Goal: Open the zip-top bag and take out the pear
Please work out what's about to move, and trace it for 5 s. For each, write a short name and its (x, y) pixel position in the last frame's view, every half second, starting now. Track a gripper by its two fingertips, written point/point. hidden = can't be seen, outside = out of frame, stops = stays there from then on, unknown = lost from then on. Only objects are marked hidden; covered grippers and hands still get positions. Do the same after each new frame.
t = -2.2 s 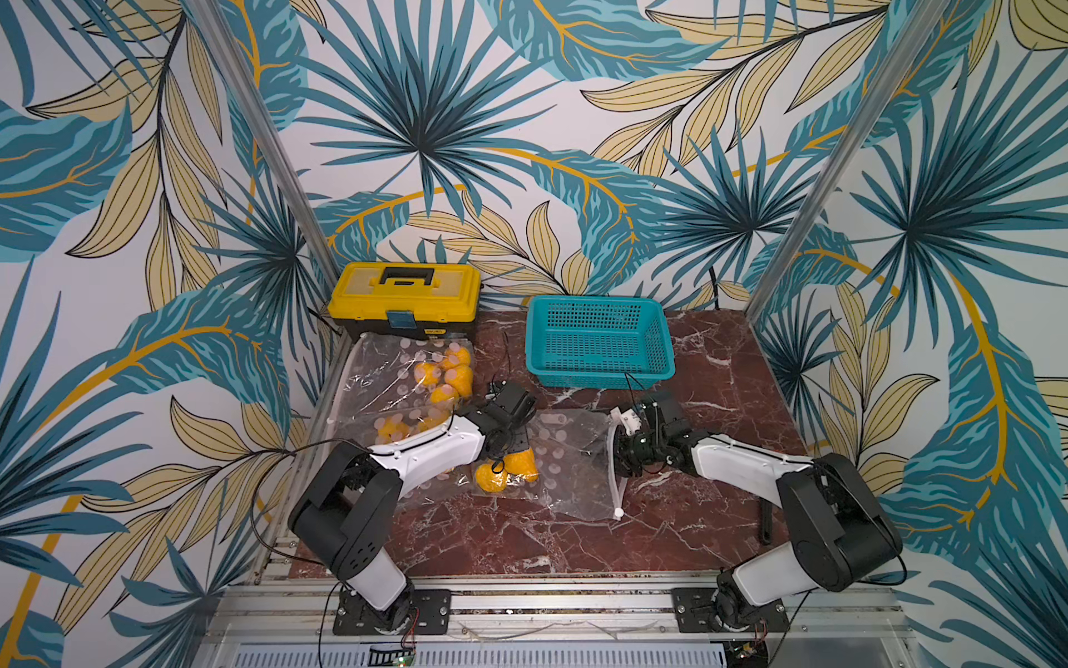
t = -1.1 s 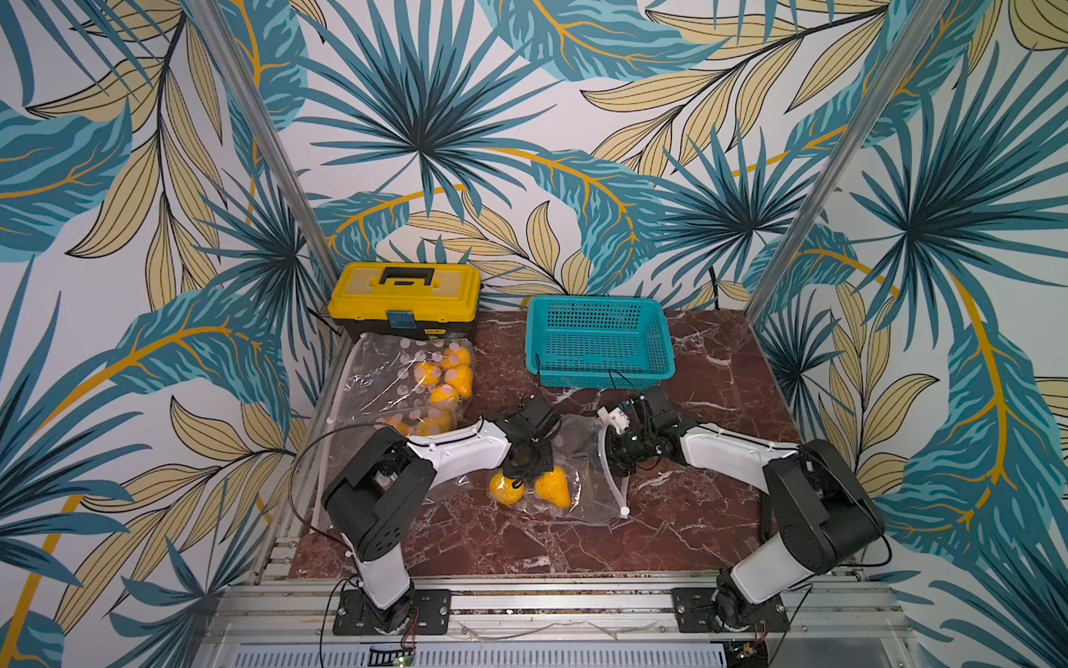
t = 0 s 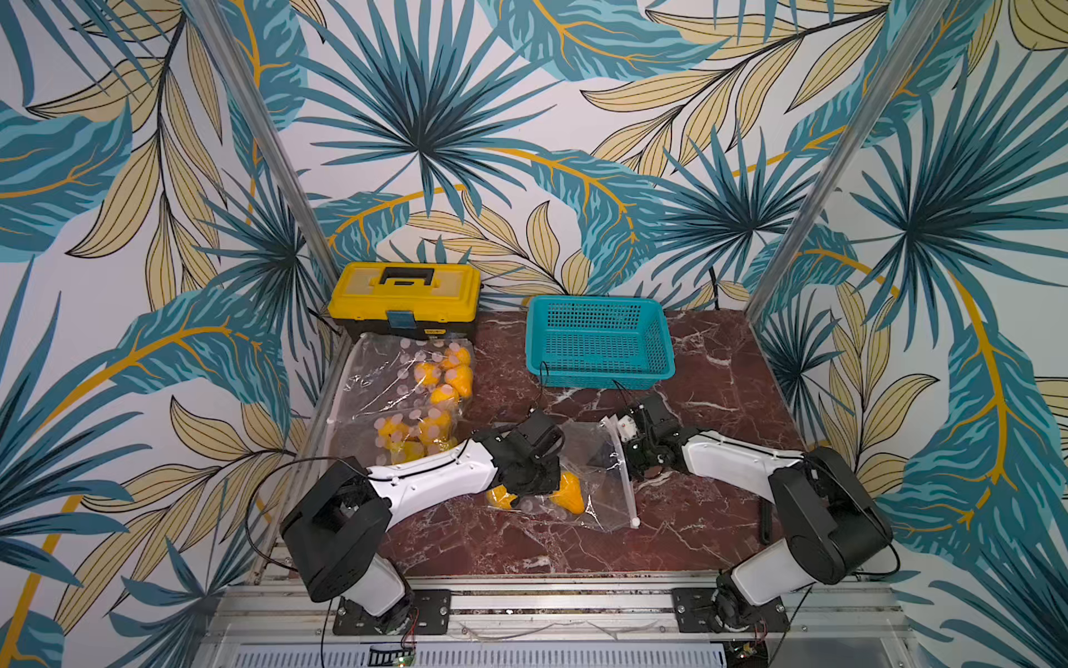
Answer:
orange-yellow pear: (567, 493) (577, 497) (577, 497) (579, 501) (597, 477) (625, 412) (644, 358) (629, 349) (618, 359) (611, 367) (611, 367)
robot's left gripper: (548, 486)/(554, 485) (555, 493)/(557, 493) (559, 480)/(559, 480) (558, 475)/(558, 475) (555, 473)/(555, 473) (547, 474)/(547, 474) (536, 473)/(544, 471) (520, 437)/(536, 433) (493, 427)/(515, 420) (504, 422)/(522, 417) (515, 428)/(515, 428)
robot's right gripper: (588, 465)/(596, 469) (584, 479)/(595, 483) (580, 481)/(595, 482) (566, 491)/(593, 493) (583, 470)/(605, 474) (626, 415)/(648, 423) (633, 332)/(655, 341) (618, 338)/(640, 344) (621, 337)/(647, 344) (645, 378)/(672, 386) (632, 444)/(651, 456)

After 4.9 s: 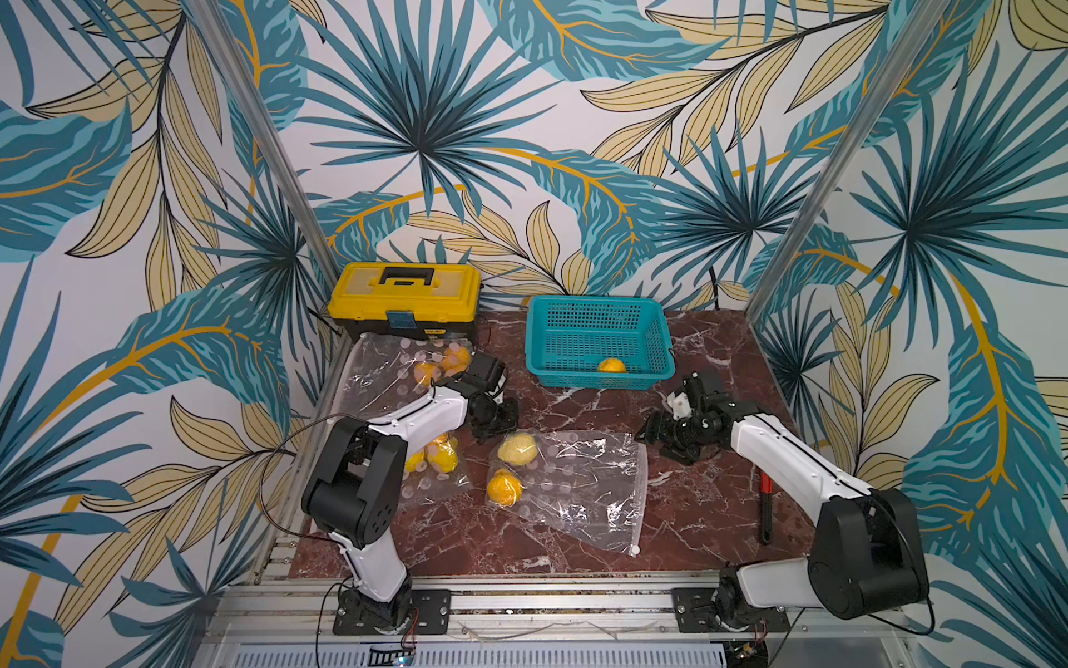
clear dotted zip-top bag: (572, 486) (564, 478) (556, 468) (551, 461) (547, 448) (545, 438) (548, 440) stops
pale yellow pear: (517, 449) (524, 449) (529, 441) (519, 436) (515, 428) (513, 425) (518, 435) (524, 445) (526, 449) (533, 447) (543, 446)
orange-yellow pear: (504, 488) (504, 476) (504, 464) (496, 463) (489, 451) (485, 445) (491, 456) (497, 468) (499, 473) (500, 474) (507, 476)
robot's left gripper: (515, 428)/(515, 428) (518, 413)/(518, 413) (519, 403)/(519, 403) (499, 400)/(499, 400) (484, 412)/(484, 412) (485, 374)/(485, 374) (485, 408)/(487, 407) (463, 393)/(482, 386) (495, 428)/(505, 425) (509, 453)/(515, 452) (524, 459)/(529, 458)
robot's right gripper: (636, 438)/(659, 451) (627, 444)/(629, 445) (626, 441)/(627, 442) (627, 436)/(627, 436) (618, 418)/(618, 418) (622, 420)/(622, 420) (626, 423)/(632, 427) (650, 432)/(665, 441) (631, 428)/(639, 434) (608, 422)/(611, 426) (575, 441)/(582, 446)

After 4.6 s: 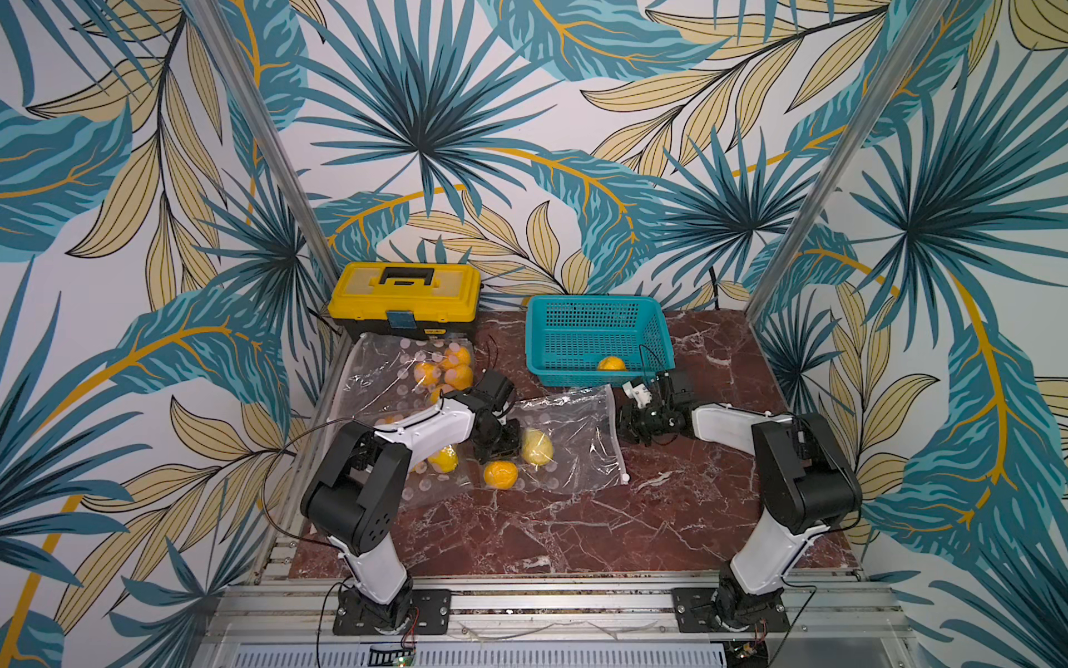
pale yellow pear: (536, 446) (546, 446) (550, 445) (547, 445) (552, 448) (562, 451) (593, 441) (648, 417) (649, 358) (640, 358) (635, 360)
robot's right gripper: (599, 426)/(603, 430) (569, 441)/(578, 447) (572, 440)/(575, 442) (564, 445)/(568, 447) (547, 437)/(562, 443) (539, 444)/(562, 451) (583, 438)/(604, 446) (640, 409)/(664, 420) (636, 342)/(662, 350) (628, 350)/(655, 354) (633, 341)/(662, 346)

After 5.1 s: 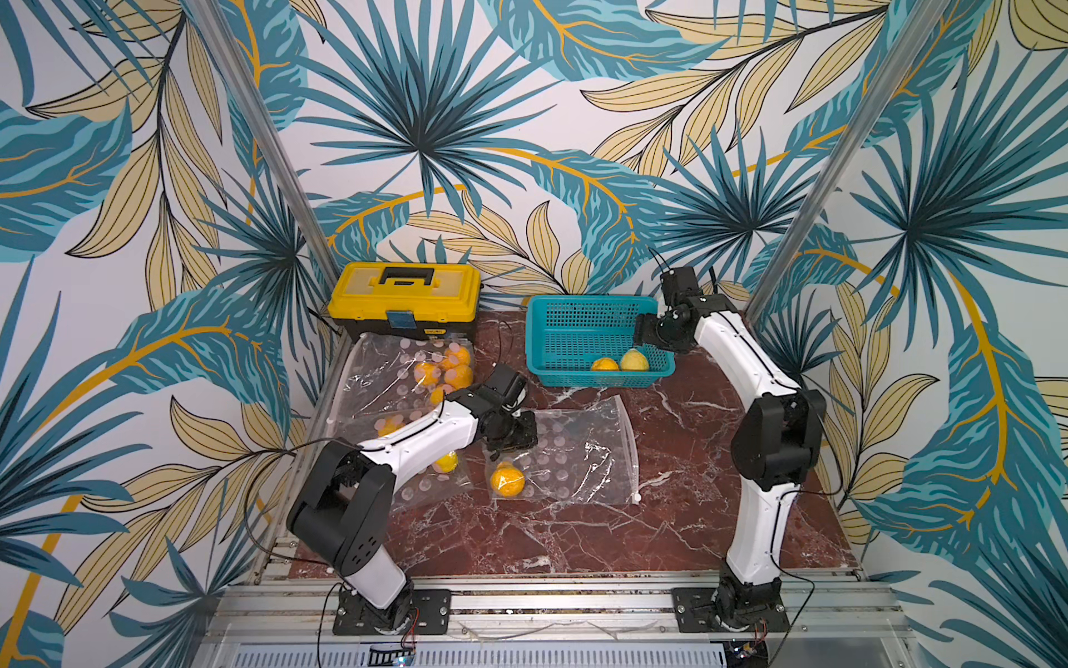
orange-yellow pear: (507, 481) (507, 481) (507, 481) (515, 478) (524, 474) (526, 469) (581, 456) (589, 460) (588, 461) (583, 463) (580, 472)
robot's left gripper: (528, 443)/(537, 442) (502, 453)/(516, 450) (473, 478)/(490, 471) (490, 482)/(505, 474) (498, 474)/(515, 466) (511, 463)/(511, 463) (512, 426)/(512, 426) (490, 432)/(507, 426) (539, 454)/(547, 452) (553, 471)/(559, 469) (550, 477)/(555, 476)
robot's right gripper: (635, 338)/(664, 343) (645, 393)/(668, 398) (639, 437)/(652, 441) (620, 443)/(626, 446) (615, 455)/(620, 459) (614, 455)/(618, 458) (614, 453)/(617, 456) (613, 451)/(618, 455) (611, 447)/(623, 456) (594, 449)/(611, 459) (573, 457)/(595, 460)

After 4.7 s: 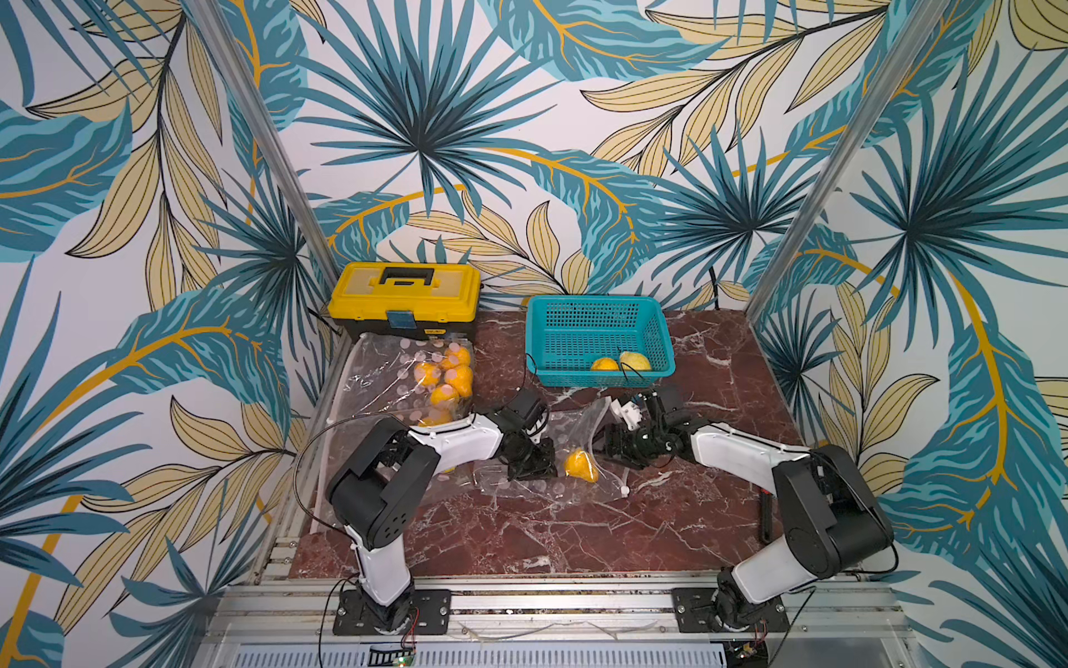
orange-yellow pear: (579, 466) (581, 476) (583, 485) (602, 486) (626, 463) (633, 406) (628, 344) (618, 342) stops
robot's left gripper: (552, 476)/(557, 474) (549, 478)/(555, 477) (552, 477)/(557, 476) (554, 477)/(558, 476) (554, 477)/(558, 476) (552, 476)/(560, 474) (544, 458)/(557, 454) (518, 455)/(534, 450) (500, 448)/(517, 443) (491, 445)/(509, 441) (488, 454)/(506, 450)
robot's right gripper: (586, 449)/(605, 457) (565, 460)/(589, 461) (562, 485)/(587, 479) (584, 486)/(611, 476) (598, 458)/(620, 455) (629, 389)/(650, 390) (613, 333)/(632, 335) (602, 324)/(624, 326) (608, 318)/(631, 321) (600, 393)/(624, 394) (591, 406)/(604, 406)

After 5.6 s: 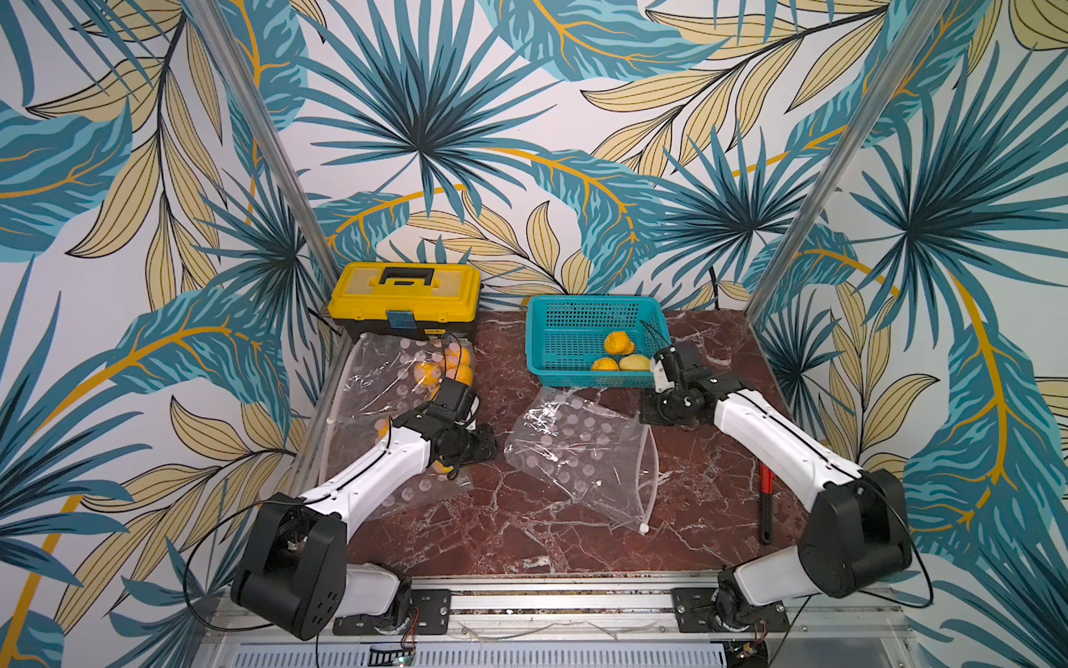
clear dotted zip-top bag: (586, 456) (703, 456) (748, 397) (708, 364) stops
zip-top bag with yellow and orange fruit: (397, 461) (397, 461) (397, 461) (397, 461) (397, 461) (431, 467) (492, 473) (504, 475) (504, 476) (506, 477) (507, 468)
robot's left gripper: (480, 454)/(498, 449) (475, 449)/(493, 444) (473, 443)/(491, 438) (457, 437)/(479, 431) (441, 433)/(460, 429) (488, 446)/(488, 446) (552, 444)/(569, 444) (468, 429)/(489, 421) (434, 445)/(453, 432) (447, 438)/(458, 427) (459, 422)/(459, 422)
robot's right gripper: (645, 413)/(645, 413) (774, 425)/(774, 425) (808, 388)/(808, 388) (758, 350)/(761, 357) (748, 346)/(770, 366) (725, 356)/(750, 373) (709, 360)/(734, 375) (698, 365)/(724, 379) (690, 369)/(716, 382) (688, 375)/(714, 387) (682, 374)/(708, 386)

